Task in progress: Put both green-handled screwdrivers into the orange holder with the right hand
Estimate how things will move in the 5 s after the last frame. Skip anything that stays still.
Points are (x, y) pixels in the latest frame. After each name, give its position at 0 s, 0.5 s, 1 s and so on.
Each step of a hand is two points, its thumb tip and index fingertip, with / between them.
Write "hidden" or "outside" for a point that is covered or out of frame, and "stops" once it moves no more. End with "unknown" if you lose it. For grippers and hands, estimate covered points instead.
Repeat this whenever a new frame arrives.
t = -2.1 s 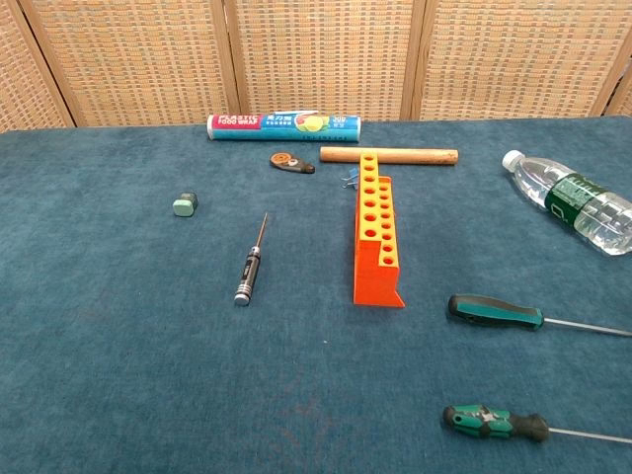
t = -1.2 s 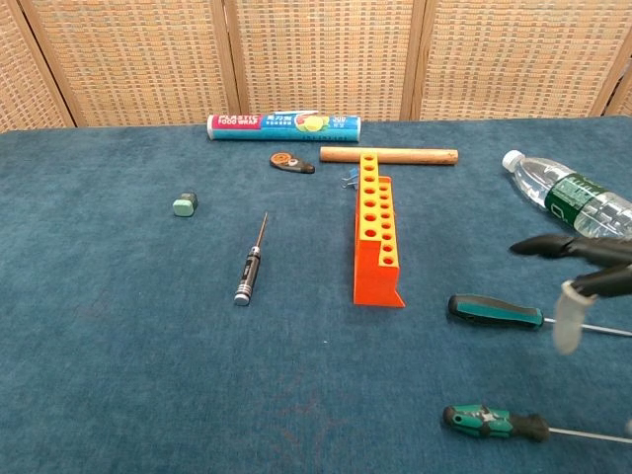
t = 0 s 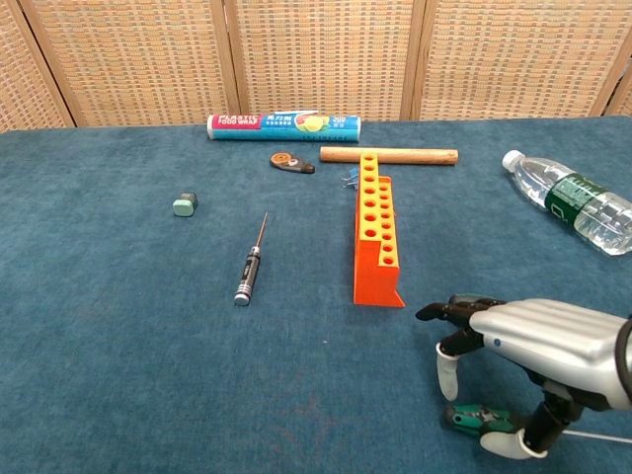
green and black contoured-handle screwdriver: (523, 425) (523, 424) (515, 423) (494, 402) (452, 315) (424, 215) (381, 71) (366, 73) (384, 103) (401, 120) (404, 128)
right robot hand: (483, 441)/(450, 398) (488, 439)/(458, 398) (489, 441)/(469, 411) (472, 425)/(451, 394) (442, 334)/(422, 302) (414, 221)/(400, 194) (375, 41)/(366, 22) (364, 35)/(359, 21) (384, 79)/(379, 63) (402, 97)/(396, 82) (406, 105)/(400, 90)

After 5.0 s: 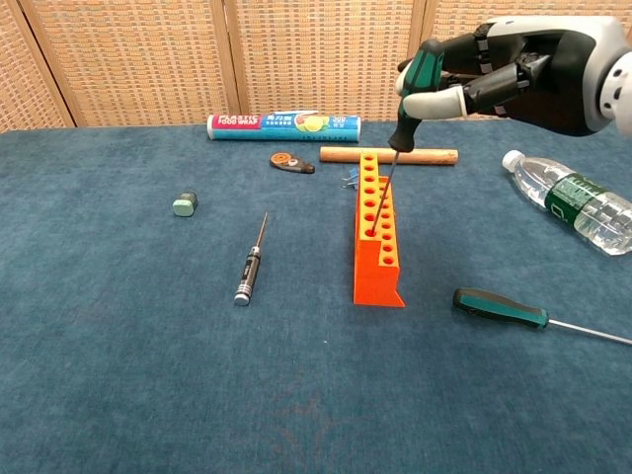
green and black contoured-handle screwdriver: (404, 128) (400, 151) (384, 184) (381, 204) (381, 219) (375, 217) stops
right robot hand: (406, 105)/(400, 90) (400, 127)/(395, 112) (382, 165)/(377, 150) (379, 191)/(374, 176) (376, 211)/(371, 197) (388, 207)/(373, 172) (449, 163)/(431, 106) (512, 269)/(489, 215) (503, 310)/(484, 266) (488, 321)/(471, 282) (483, 326)/(473, 293)

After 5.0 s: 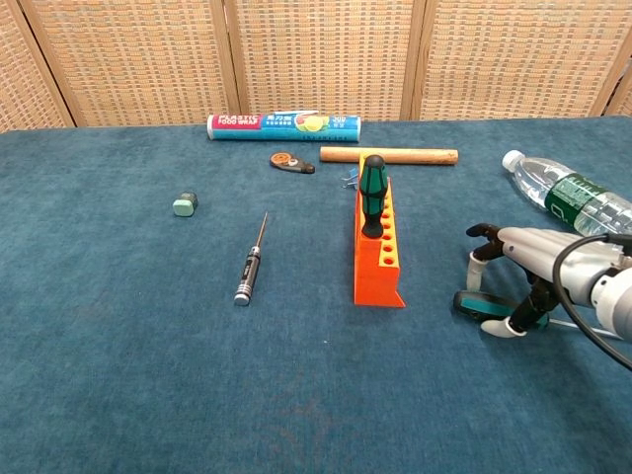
teal and black long-handle screwdriver: (529, 315) (520, 305) (489, 256) (446, 173) (415, 103) (394, 66) (403, 92) (404, 97) (397, 104) (390, 131) (384, 158)
right robot hand: (483, 326)/(473, 293) (475, 312)/(467, 282) (465, 249)/(458, 219) (452, 145)/(447, 117) (426, 63)/(424, 41) (403, 20)/(403, 3) (407, 45)/(405, 17) (404, 52)/(401, 24) (401, 58)/(398, 30) (397, 89)/(393, 61) (387, 126)/(384, 103)

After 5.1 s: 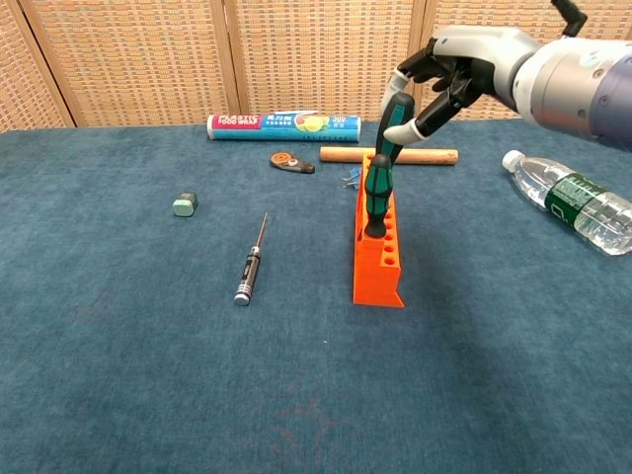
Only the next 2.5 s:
teal and black long-handle screwdriver: (383, 164) (380, 176) (374, 174) stops
right robot hand: (385, 134)/(382, 112) (378, 153)/(374, 132) (371, 158)/(365, 121) (371, 153)/(363, 107) (438, 142)/(421, 66) (529, 137)/(503, 15)

